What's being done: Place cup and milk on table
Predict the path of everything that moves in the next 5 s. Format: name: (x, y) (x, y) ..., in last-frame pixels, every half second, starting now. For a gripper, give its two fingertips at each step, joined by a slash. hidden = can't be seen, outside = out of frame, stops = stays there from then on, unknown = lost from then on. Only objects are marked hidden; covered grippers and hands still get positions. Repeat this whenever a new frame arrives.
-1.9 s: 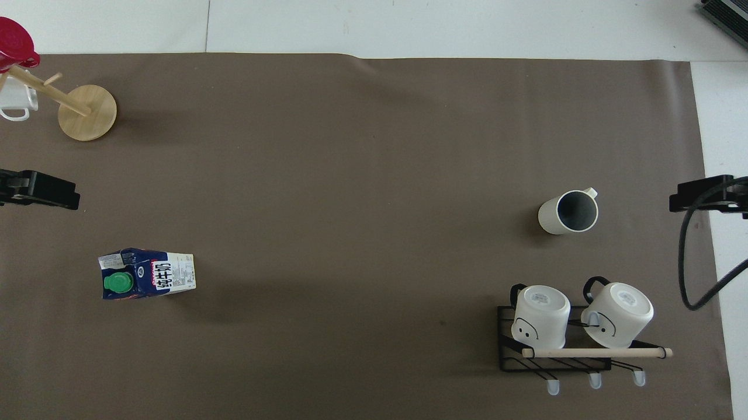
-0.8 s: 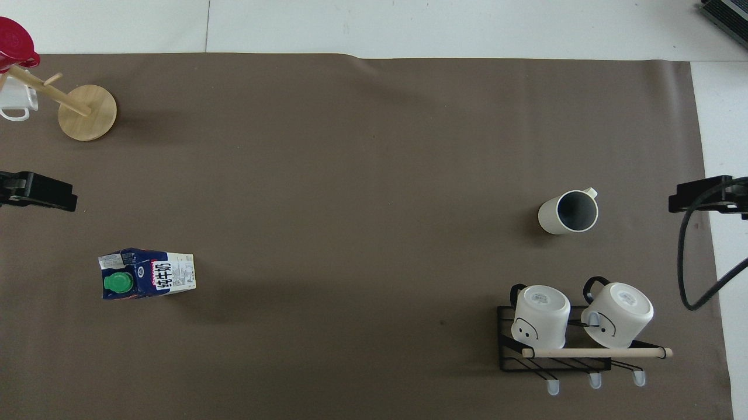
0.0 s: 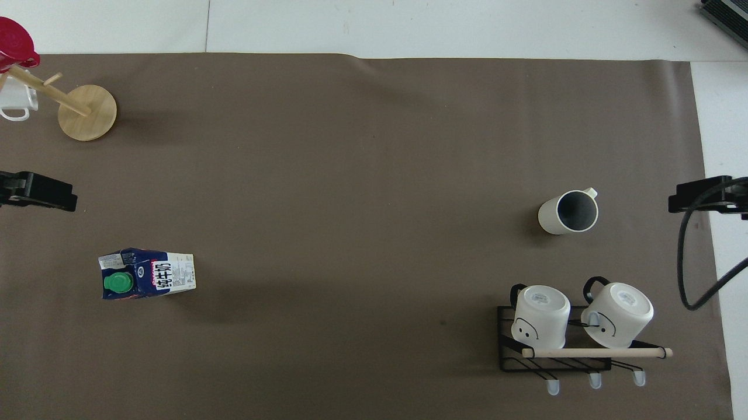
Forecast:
white cup with dark interior: (568, 212) (568, 212) (568, 212) (568, 212) (568, 212) (568, 212) (568, 212) (568, 199) (563, 189) (533, 187) (475, 208)
robot's left gripper: (67, 201)/outside (67, 202)/outside (73, 205)/(2, 200) (68, 206)/outside (61, 206)/outside (60, 206)/outside (60, 206)/outside (60, 206)/outside (53, 206)/outside (53, 206)/outside (58, 217)/outside
robot's right gripper: (743, 210)/(675, 204) (743, 210)/(674, 204) (728, 209)/(663, 203) (644, 193)/(589, 191) (588, 199)/(543, 197) (574, 206)/(532, 203) (562, 207)/(536, 206) (548, 200)/(546, 200) (544, 179)/(542, 179) (526, 175)/(524, 175) (447, 203)/(445, 202)

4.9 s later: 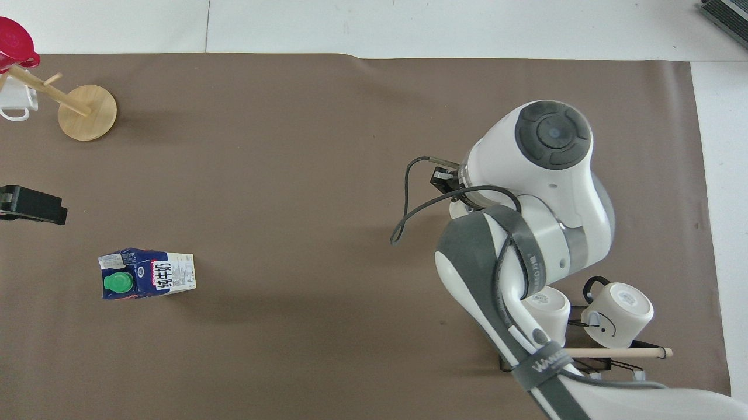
white cup with dark interior: (475, 208) hidden hidden hidden hidden hidden (397, 244) stops
robot's left gripper: (57, 215)/outside (86, 233)/(17, 228) (148, 236)/(84, 235) (141, 253)/(79, 254) (135, 269)/(77, 273) (139, 266)/(82, 270) (145, 266)/(90, 269) (149, 264)/(95, 267) (148, 264)/(99, 266) (144, 265)/(106, 265) (138, 262)/(111, 263)
robot's right gripper: (457, 198)/(455, 197) (389, 222)/(387, 221) (381, 230)/(379, 229) (380, 237)/(379, 236) (381, 238)/(378, 237) (392, 237)/(361, 225) (419, 221)/(373, 207) (487, 222)/(435, 212) (598, 221)/(540, 213) (687, 229)/(629, 222) (712, 212)/(651, 206)

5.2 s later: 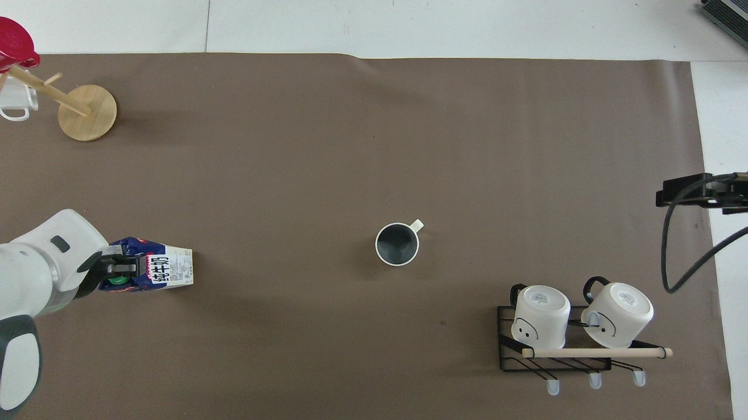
blue milk carton with green cap: (143, 265) (200, 253) (272, 246) (316, 242) stops
robot's left gripper: (137, 259)/(109, 259) (193, 247)/(165, 248) (260, 227)/(234, 229) (322, 231)/(298, 235) (326, 230)/(302, 233) (328, 230)/(301, 234) (339, 228)/(290, 236) (332, 220)/(279, 232) (258, 201)/(196, 213) (156, 199)/(88, 206) (97, 206)/(25, 212)
robot's right gripper: (723, 205)/(661, 199) outside/(710, 202) outside/(699, 207) outside/(693, 208) outside/(691, 209) outside/(693, 209) outside/(694, 209) outside/(695, 209) outside/(695, 209) outside/(686, 202) outside/(685, 202)

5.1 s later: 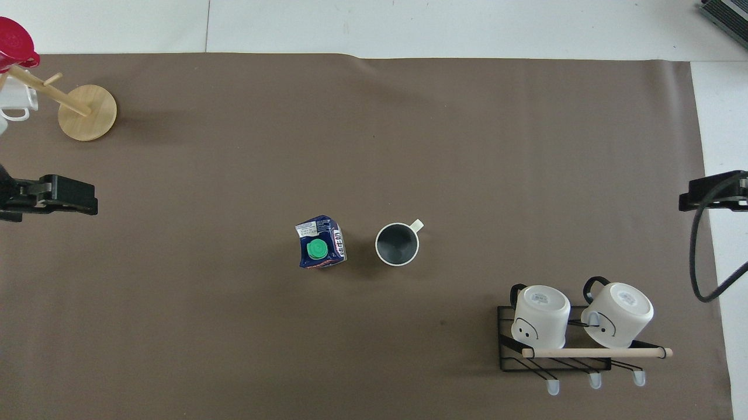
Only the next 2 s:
robot's left gripper: (89, 205)/(17, 212) (76, 208)/(3, 212) (75, 209)/(2, 213) (80, 218)/(8, 221) (80, 220)/(8, 222)

